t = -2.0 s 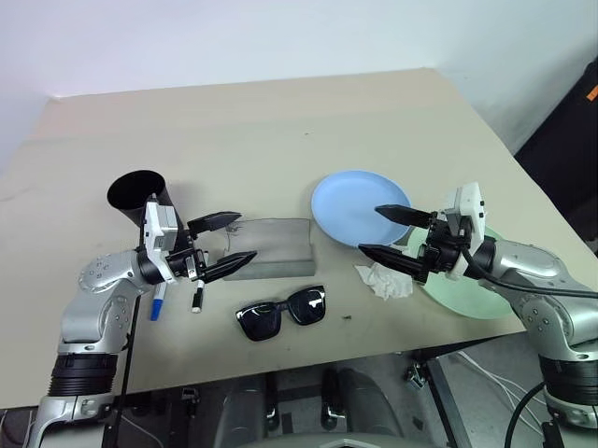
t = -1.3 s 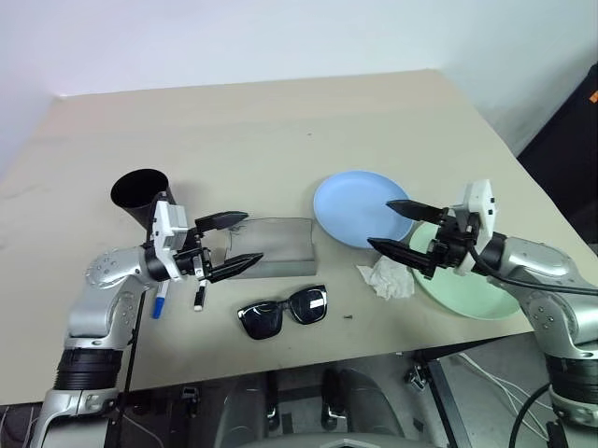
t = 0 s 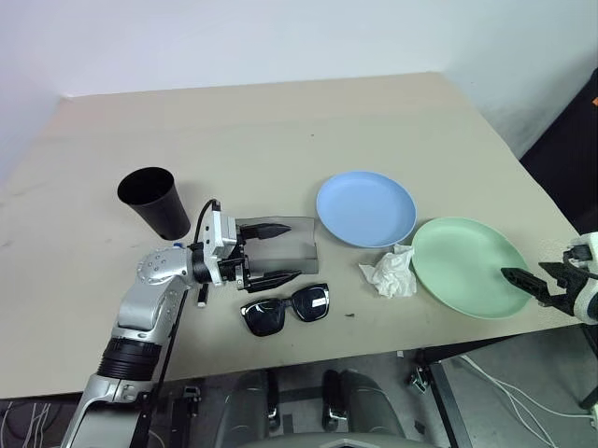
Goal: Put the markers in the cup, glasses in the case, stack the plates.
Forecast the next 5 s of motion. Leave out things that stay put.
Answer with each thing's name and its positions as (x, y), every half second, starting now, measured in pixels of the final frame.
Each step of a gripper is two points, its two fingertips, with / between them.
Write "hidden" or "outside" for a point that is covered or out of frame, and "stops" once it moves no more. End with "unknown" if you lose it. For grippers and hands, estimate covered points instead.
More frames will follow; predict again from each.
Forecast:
green plate: (469, 268) (469, 268) (486, 252) (463, 207) (382, 184) (363, 203) (368, 203) (368, 203) (355, 205) stops
left gripper: (292, 228)/(302, 272) (291, 230)/(301, 273) (293, 230)/(303, 273) (291, 226)/(302, 269) (286, 220)/(299, 263) (284, 220)/(297, 264) (284, 220)/(297, 264) (285, 219)/(298, 263) (287, 219)/(300, 263) (278, 217)/(292, 259) (279, 219)/(292, 262)
right gripper: (538, 264)/(501, 270) (529, 274)/(513, 277) (538, 241)/(534, 242) (518, 192)/(514, 194) (429, 167)/(425, 169) (404, 188)/(400, 189) (412, 186)/(408, 188) (411, 186)/(407, 188) (429, 160)/(401, 169) (405, 214)/(388, 237) (393, 249)/(376, 273)

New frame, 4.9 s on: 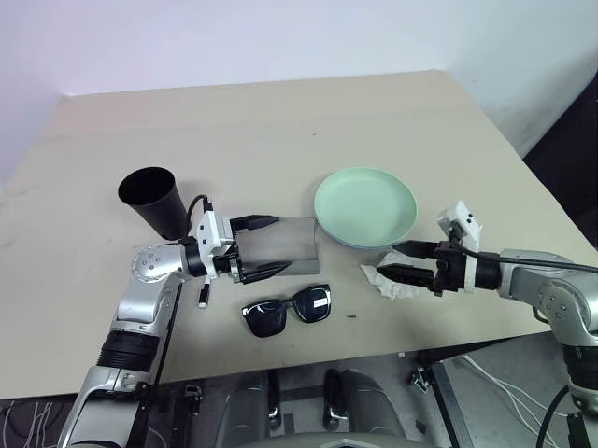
crumpled white tissue: (390, 273) (393, 272) (398, 223) (385, 194) (366, 197) (354, 197) stops
black sunglasses: (284, 311) (284, 311) (284, 311) (284, 311) (284, 311) (284, 311) (284, 311) (284, 311) (284, 311) (281, 312) (262, 259)
left gripper: (279, 218)/(292, 262) (279, 220)/(292, 263) (278, 216)/(292, 259) (265, 214)/(280, 256) (235, 227)/(253, 268) (209, 236)/(226, 277) (210, 240)/(227, 280) (215, 244)/(233, 285) (209, 252)/(222, 297) (208, 253)/(219, 299) (201, 254)/(215, 298)
right gripper: (392, 246)/(377, 269) (393, 259)/(376, 288) (399, 221)/(390, 230) (383, 190)/(374, 196) (372, 182)/(356, 201) (309, 233)/(310, 264) (285, 278)/(298, 309) (278, 295)/(293, 329) (275, 299)/(288, 331) (275, 303)/(280, 316) (258, 250)/(258, 259)

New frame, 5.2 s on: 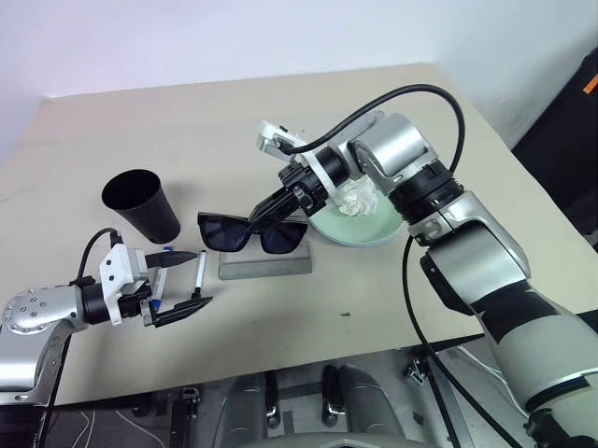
black sunglasses: (252, 232) (257, 240) (263, 256) (263, 256) (263, 256) hidden hidden hidden hidden hidden hidden
gray glasses case: (271, 247) (268, 248) (264, 248) (264, 248) (264, 249) (264, 254) (263, 259) stops
left gripper: (198, 255)/(213, 298) (193, 255)/(209, 297) (189, 255)/(206, 297) (190, 255)/(206, 297) (189, 255)/(206, 297) (184, 254)/(202, 296) (179, 254)/(199, 295) (158, 254)/(183, 289) (128, 256)/(163, 279) (98, 258)/(142, 270) (119, 280)/(163, 284)
right gripper: (249, 222)/(249, 231) (252, 232)/(252, 241) (256, 252)/(257, 260) (251, 222)/(249, 237) (248, 197)/(244, 217) (254, 219)/(252, 232) (260, 240)/(260, 248) (260, 249)/(261, 254) (258, 249)/(259, 253) (256, 248)/(257, 253) (267, 233)/(268, 237)

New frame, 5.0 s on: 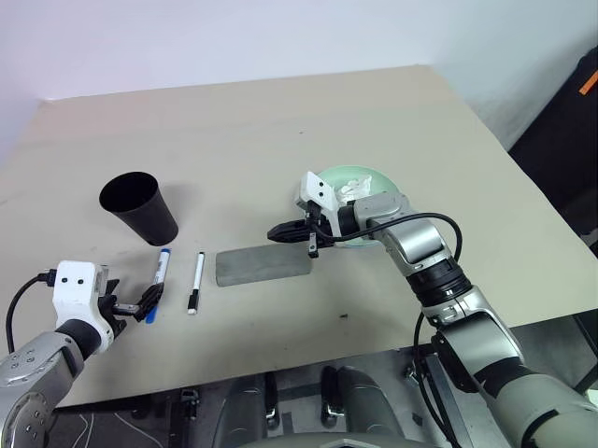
blue-capped marker: (163, 283) (155, 285) (135, 278) (104, 267) (73, 255) hidden (30, 126) (86, 124) (123, 143) stops
left gripper: (119, 280)/(163, 284) (131, 283)/(174, 285) (117, 277)/(152, 277) (90, 266)/(116, 266) (63, 255)/(79, 255) (0, 202)/(5, 209) (25, 133)/(41, 132) (81, 132)/(96, 131) (117, 148)/(130, 149) stops
right gripper: (267, 233)/(268, 237) (271, 230)/(272, 234) (273, 226)/(274, 230) (274, 220)/(275, 224) (275, 214)/(276, 218) (275, 193)/(271, 212) (279, 187)/(273, 231) (284, 180)/(273, 223) (292, 184)/(280, 225) stops

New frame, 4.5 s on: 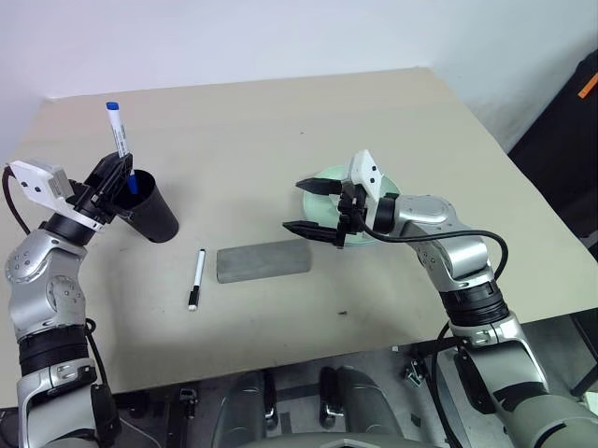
blue-capped marker: (123, 148) (121, 147) (120, 150) (128, 170) (152, 206) stops
black-capped marker: (199, 280) (199, 280) (199, 280) (199, 280) (199, 280) (199, 280) (199, 280) (199, 280) (196, 280) (182, 279) (176, 257)
left gripper: (118, 152)/(131, 154) (116, 152)/(129, 153) (115, 154)/(128, 155) (116, 165)/(131, 167) (112, 162)/(139, 169) (101, 173)/(142, 185) (96, 232)/(137, 243) (141, 277)/(180, 284) (172, 280)/(205, 286) (171, 280)/(186, 282) (170, 257)/(179, 259)
right gripper: (295, 184)/(283, 224) (294, 186)/(282, 226) (293, 188)/(281, 228) (294, 188)/(281, 229) (294, 187)/(282, 229) (294, 184)/(281, 226) (296, 175)/(285, 214) (292, 175)/(281, 213) (299, 176)/(288, 214) stops

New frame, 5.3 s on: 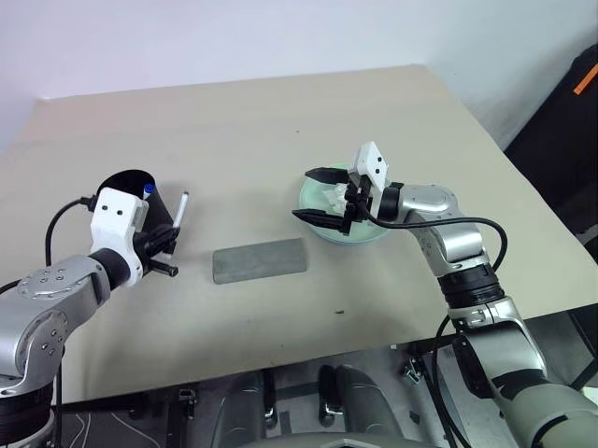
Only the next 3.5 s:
black-capped marker: (178, 225) (169, 119) (141, 125) (113, 131) (111, 147) (133, 179) hidden hidden
left gripper: (170, 225)/(179, 228) (163, 127)/(175, 130) (135, 132)/(147, 134) (108, 137)/(119, 138) (99, 141)/(113, 143) (103, 147)/(123, 151) (113, 162)/(142, 178) (125, 179)/(163, 209)
right gripper: (305, 174)/(292, 212) (298, 169)/(285, 210) (295, 171)/(283, 214) (291, 174)/(281, 218) (293, 174)/(283, 219) (299, 173)/(288, 217) (312, 169)/(301, 211) (328, 164)/(316, 203)

